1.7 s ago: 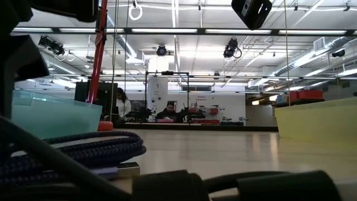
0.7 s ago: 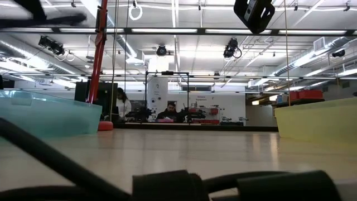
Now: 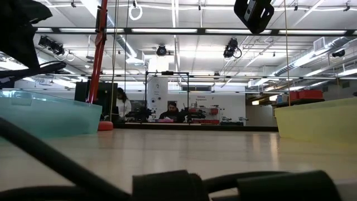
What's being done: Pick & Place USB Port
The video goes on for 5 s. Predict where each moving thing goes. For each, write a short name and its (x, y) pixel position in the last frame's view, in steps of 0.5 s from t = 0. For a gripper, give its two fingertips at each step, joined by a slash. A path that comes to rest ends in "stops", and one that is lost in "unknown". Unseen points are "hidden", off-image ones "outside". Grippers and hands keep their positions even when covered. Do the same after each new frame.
robot's left gripper: (37, 68)/(38, 68) (41, 67)/(43, 65) outside outside outside outside outside outside outside outside outside

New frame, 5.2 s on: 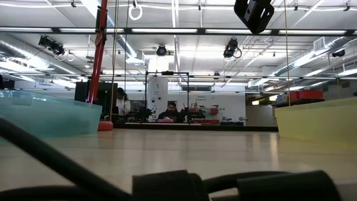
robot's left gripper: outside outside outside outside outside (114, 10)/(107, 5) (74, 18)/(67, 19) (69, 8)/(62, 7) outside (43, 101)/outside outside
robot's right gripper: outside outside outside outside outside outside (320, 49)/(322, 50) (354, 55)/outside (325, 41)/(332, 53) (310, 28)/(314, 42) (310, 27)/(313, 41)

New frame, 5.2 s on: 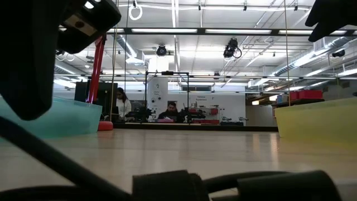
black USB cable with strap: (170, 182) (170, 182) (170, 182) (189, 135) (208, 89) (222, 49) (223, 35) (230, 11) (225, 14) (221, 23) (259, 35)
robot's left gripper: (29, 117)/outside (53, 125)/outside (8, 139)/outside outside (150, 53)/(150, 53) (183, 66)/(182, 66) (181, 60)/(181, 60) (194, 26)/(193, 26) (186, 33)/(185, 33) (175, 37)/(173, 37) (130, 55)/(127, 56)
robot's right gripper: (310, 27)/(313, 41) (309, 25)/(312, 40) (309, 23)/(311, 38) (306, 22)/(308, 37) (299, 8)/(298, 30) (260, 8)/(256, 39) (250, 15)/(247, 44) (246, 15)/(240, 46) (233, 29)/(233, 30) (233, 38)/(233, 39) (239, 63)/(239, 64)

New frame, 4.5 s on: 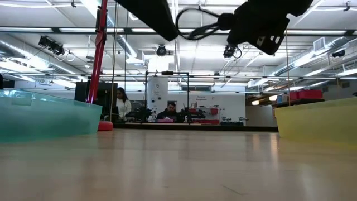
black USB cable with strap: (221, 23) (259, 35) (297, 47) hidden hidden hidden hidden hidden hidden hidden hidden
robot's left gripper: (175, 37)/(173, 37) (130, 55)/(127, 56) (92, 50)/(89, 52) (64, 39)/(60, 40) (53, 32)/(48, 33) outside outside (63, 26)/(59, 27) outside (93, 1)/outside (71, 14)/(68, 11)
robot's right gripper: (233, 38)/(233, 39) (239, 63)/(239, 64) (295, 53)/(295, 54) outside outside (297, 46)/(300, 57) outside outside outside outside outside

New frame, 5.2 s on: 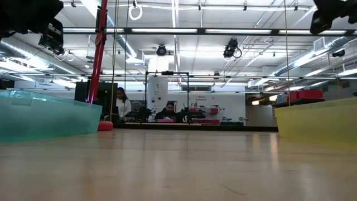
robot's left gripper: (63, 4)/(59, 1) (74, 18)/(71, 15) (78, 35)/(76, 32) (85, 35)/(83, 33) (87, 42)/(85, 40) (87, 42)/(85, 39) (94, 48)/(93, 46) (97, 52)/(97, 50) stops
robot's right gripper: outside (299, 15)/(285, 28) (287, 45)/(276, 55) (283, 51)/(275, 63) stops

